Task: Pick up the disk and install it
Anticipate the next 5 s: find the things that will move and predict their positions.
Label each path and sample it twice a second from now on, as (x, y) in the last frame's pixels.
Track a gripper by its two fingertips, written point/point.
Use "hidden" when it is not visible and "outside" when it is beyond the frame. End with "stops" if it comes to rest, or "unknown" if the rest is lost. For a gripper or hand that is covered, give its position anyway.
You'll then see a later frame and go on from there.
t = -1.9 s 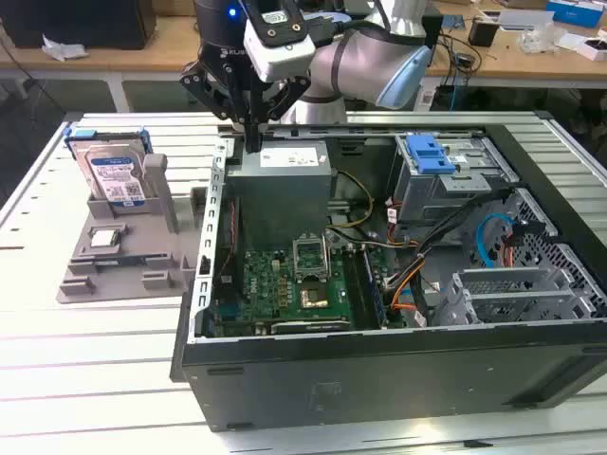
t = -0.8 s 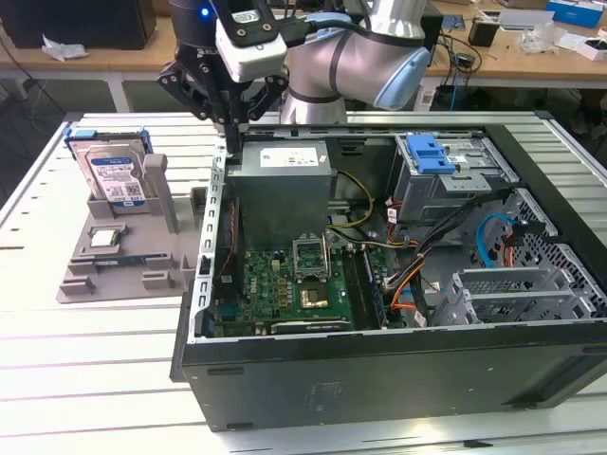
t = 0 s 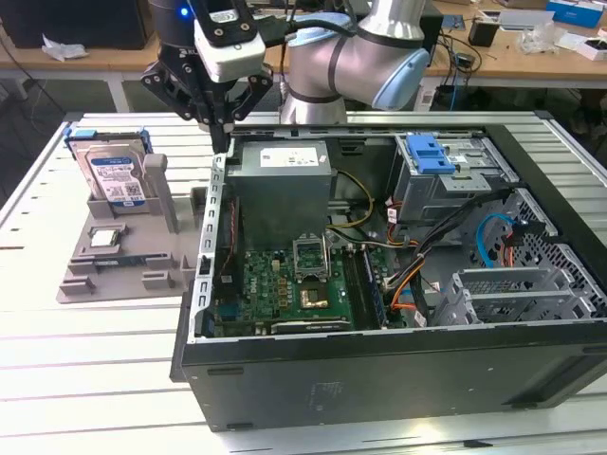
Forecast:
gripper: (229, 151)/(228, 151) (211, 151)/(210, 151) (205, 151)/(204, 151) (196, 151)/(195, 151) (187, 151)/(187, 151) (180, 152)/(179, 152) (174, 152)/(173, 152) (163, 152)/(162, 152) (156, 152)/(155, 152) (149, 152)/(149, 152) (141, 152)/(140, 152)

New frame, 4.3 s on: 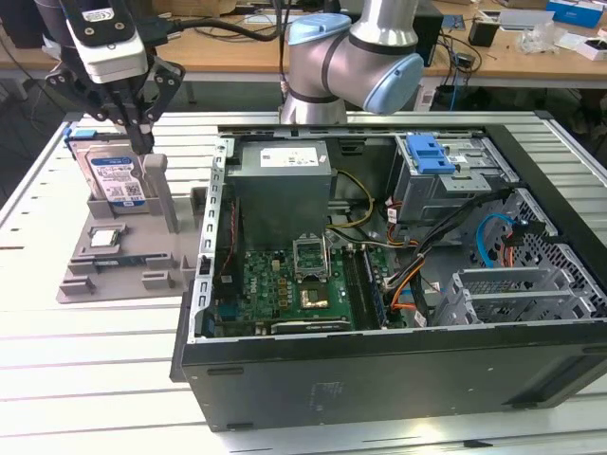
gripper: (152, 152)/(151, 152) (144, 152)/(143, 152) (137, 152)/(137, 152) (130, 153)/(129, 153) (124, 153)/(123, 153) (119, 153)/(118, 153) (112, 153)/(112, 153) (106, 153)/(106, 153) (101, 153)/(100, 153) (97, 149)/(96, 149) (88, 146)/(88, 145)

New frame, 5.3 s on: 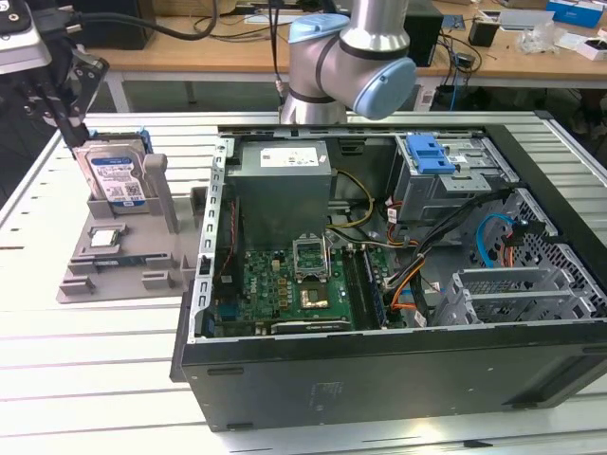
gripper: (83, 145)/(82, 145) (70, 144)/(70, 144) (57, 144)/(57, 144) (48, 144)/(48, 144) (41, 144)/(40, 144) (36, 144)/(35, 144) (30, 144)/(30, 144) (29, 140)/(28, 140) (33, 136)/(32, 136) (38, 129)/(37, 129) (40, 126)/(39, 126)

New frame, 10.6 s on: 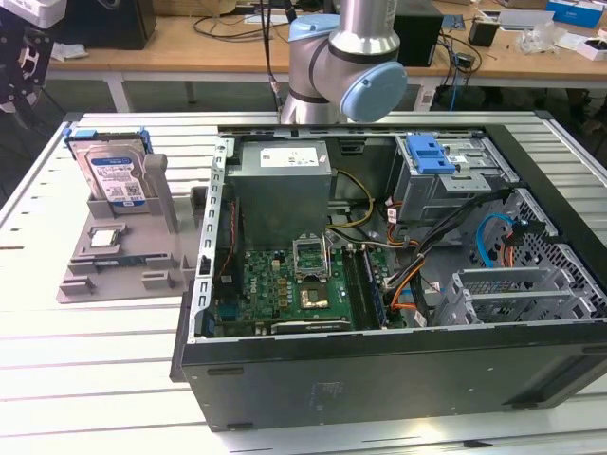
gripper: (32, 128)/(32, 128) (31, 129)/(31, 129) (31, 129)/(31, 129) (31, 129)/(30, 129) (30, 129)/(30, 130) (30, 130)/(30, 130) (30, 129)/(30, 130) (36, 122)/(24, 137) (43, 116)/(27, 136) (50, 113)/(36, 133) (60, 114)/(47, 134)

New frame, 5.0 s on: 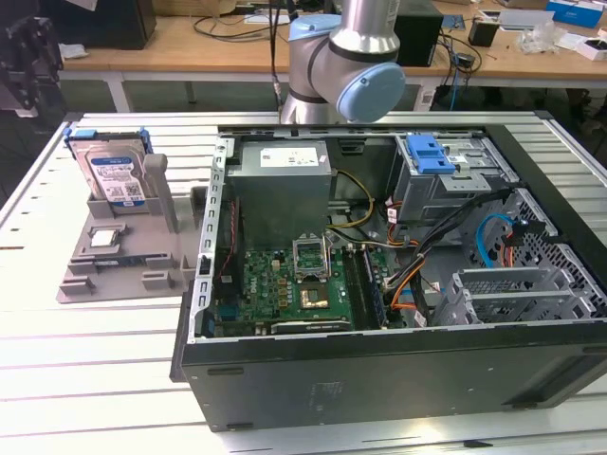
gripper: (60, 114)/(47, 134) (74, 118)/(62, 137) (80, 118)/(70, 137) (85, 118)/(75, 136) (93, 121)/(84, 139) (97, 126)/(89, 143) (98, 130)/(91, 148) (99, 136)/(93, 154) (100, 143)/(95, 161) (103, 150)/(97, 168) (103, 151)/(98, 169)

